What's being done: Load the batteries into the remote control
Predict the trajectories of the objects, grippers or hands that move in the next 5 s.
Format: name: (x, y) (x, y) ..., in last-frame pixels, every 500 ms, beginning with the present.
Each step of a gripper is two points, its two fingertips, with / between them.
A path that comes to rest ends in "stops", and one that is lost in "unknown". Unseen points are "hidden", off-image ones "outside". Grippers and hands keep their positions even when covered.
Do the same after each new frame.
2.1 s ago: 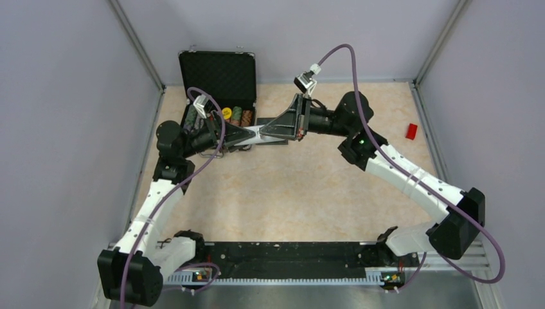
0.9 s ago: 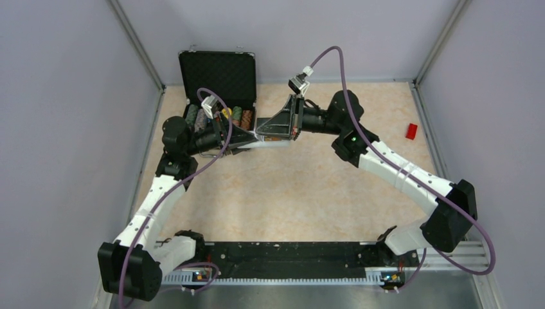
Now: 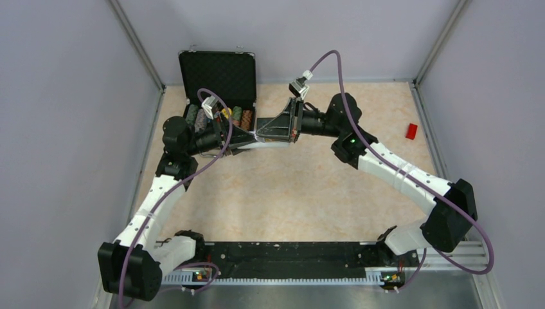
white remote control: (262, 140) (262, 140) (262, 140) (261, 141) (252, 152) (232, 156) (214, 157) (213, 158) (213, 158) (212, 158) (220, 161)
white battery cover: (262, 134) (265, 134) (270, 148) (272, 218) (276, 232) (276, 232) (276, 232) hidden hidden hidden hidden
robot's left gripper: (259, 140)/(259, 137) (259, 140)/(259, 137) (259, 139)/(259, 136) (259, 140)/(259, 137) (252, 153)/(255, 151) (228, 156)/(231, 153) (212, 157)/(215, 154) (213, 159)/(215, 156) (211, 159)/(214, 156) (211, 159)/(213, 155) (217, 157)/(219, 154)
robot's right gripper: (256, 133)/(256, 133) (265, 131)/(265, 131) (272, 132)/(272, 133) (274, 138)/(274, 139) (290, 163)/(298, 162) (286, 227)/(290, 216) (285, 233)/(282, 220) (280, 233)/(274, 221) (279, 233)/(272, 224) (278, 232)/(273, 226) (280, 230)/(276, 225)

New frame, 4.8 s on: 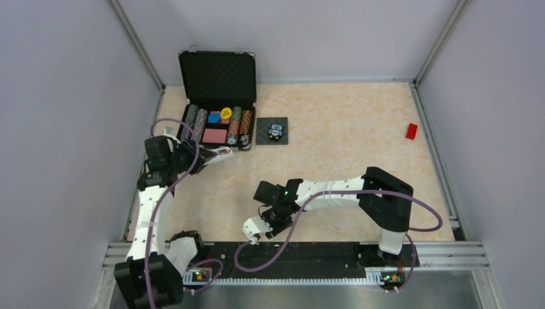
white remote control: (215, 157) (233, 168) (253, 180) (241, 177) (230, 171) (226, 171) (226, 171) (226, 172) (226, 173) (228, 173) (234, 160)
white battery cover: hidden (281, 235) (273, 253) (273, 254) (273, 254) hidden hidden hidden hidden hidden (295, 137)
robot's left gripper: (213, 157)/(215, 154) (235, 168)/(237, 166) (254, 180)/(257, 179) (242, 177)/(245, 175) (230, 171)/(233, 169) (226, 171)/(229, 168) (226, 171)/(228, 168) (226, 173)/(228, 170) (226, 174)/(228, 171) (227, 174)/(230, 171) (230, 157)/(231, 154)
robot's right gripper: (278, 231)/(274, 226) (290, 223)/(288, 218) (295, 208)/(295, 203) (278, 227)/(277, 218) (272, 256)/(267, 246) (271, 264)/(265, 255) (268, 262)/(263, 254) (270, 258)/(265, 250) (267, 252)/(267, 251) (264, 223)/(264, 222) (277, 135)/(277, 135)

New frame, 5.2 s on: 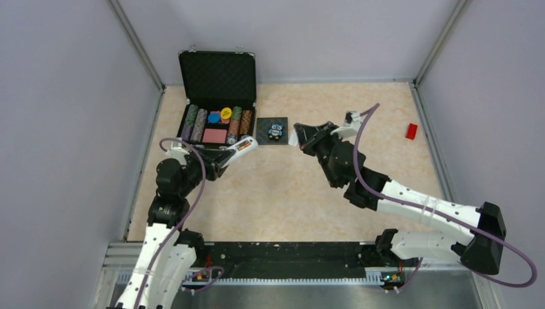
white remote control: (237, 153) (263, 145) (272, 138) (271, 135) (270, 134) (269, 134) (270, 134) (272, 134) (276, 134) stops
white battery cover: (295, 137) (295, 130) (285, 125) (278, 124) (275, 123) (274, 123) (273, 124) (275, 125) (280, 125) stops
robot's left gripper: (234, 154)/(234, 151) (259, 149)/(259, 146) (269, 137)/(268, 133) (268, 135)/(267, 132) (268, 135)/(267, 132) (269, 137)/(268, 133) (270, 136)/(269, 132) (272, 136)/(270, 133) (276, 136)/(275, 133) stops
robot's right gripper: (297, 124)/(297, 124) (302, 116)/(302, 117) (291, 114)/(291, 114) (286, 109)/(286, 109) (281, 108)/(282, 108) (280, 108)/(280, 108) (278, 111)/(278, 111) (280, 112)/(280, 112) (286, 114)/(287, 114) (289, 114)/(290, 114) (277, 122)/(280, 123)

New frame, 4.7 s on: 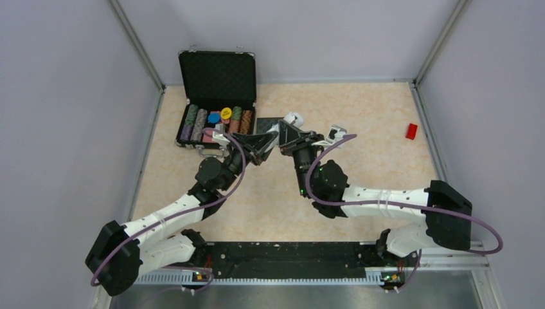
white remote control: (279, 132) (278, 133) (274, 140) (273, 147) (282, 175) (289, 200) (284, 204) (279, 202) stops
white battery cover: (284, 126) (283, 126) (292, 136) (327, 185) (338, 203) (341, 208) (341, 208) (341, 208) (338, 207) (331, 208) (321, 200)
robot's left gripper: (278, 135)/(277, 132) (276, 136)/(275, 133) (273, 142)/(272, 139) (272, 148)/(271, 145) (283, 177)/(286, 175) (291, 198)/(294, 197) (282, 200)/(285, 199) (259, 201)/(273, 193) (244, 195)/(260, 185) (270, 188)/(284, 186) (304, 182)/(319, 184)
robot's right gripper: (281, 119)/(284, 120) (278, 122)/(284, 123) (281, 118)/(289, 120) (284, 124)/(290, 126) (322, 150)/(330, 152) (338, 190)/(353, 195) (338, 196)/(352, 203) (342, 202)/(352, 208) (341, 202)/(345, 205) (335, 203)/(339, 207) (323, 196)/(326, 200)

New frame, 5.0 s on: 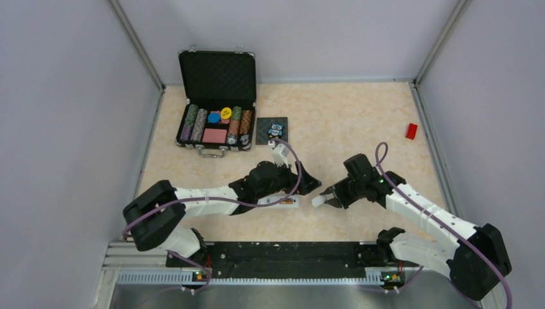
white battery cover: (320, 200) (319, 196) (319, 191) (317, 188) (312, 188) (308, 188) (308, 186) (307, 186) (307, 191) (303, 198) (292, 200)
robot's left gripper: (306, 181)/(321, 183) (308, 186)/(321, 188) (310, 188)/(318, 189) (314, 189)/(314, 189) (307, 185)/(307, 185) (306, 188)/(306, 188) (305, 185)/(305, 185) (305, 186)/(305, 186) (301, 189)/(304, 184) (269, 187)/(277, 180) (262, 201)/(272, 194)
robot's right gripper: (322, 195)/(325, 200) (319, 190)/(321, 195) (319, 187)/(320, 192) (317, 179)/(321, 194) (312, 181)/(322, 185) (311, 182)/(314, 182) (313, 185)/(314, 185) (312, 184)/(312, 185) (312, 185)/(312, 185) (308, 199)/(308, 199) (296, 198)/(296, 198)

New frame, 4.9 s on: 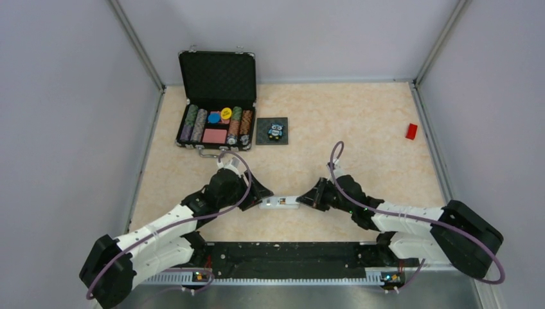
robot's left gripper: (262, 200)/(272, 193) (260, 204)/(271, 197) (261, 204)/(271, 196) (261, 203)/(272, 196) (261, 203)/(272, 196) (267, 205)/(275, 200) (278, 194)/(279, 194) (280, 198)/(280, 198) stops
robot's right gripper: (298, 199)/(298, 199) (290, 198)/(290, 198) (289, 199)/(289, 199) (291, 199)/(291, 199) (289, 200)/(290, 200) (287, 199)/(288, 199) stops

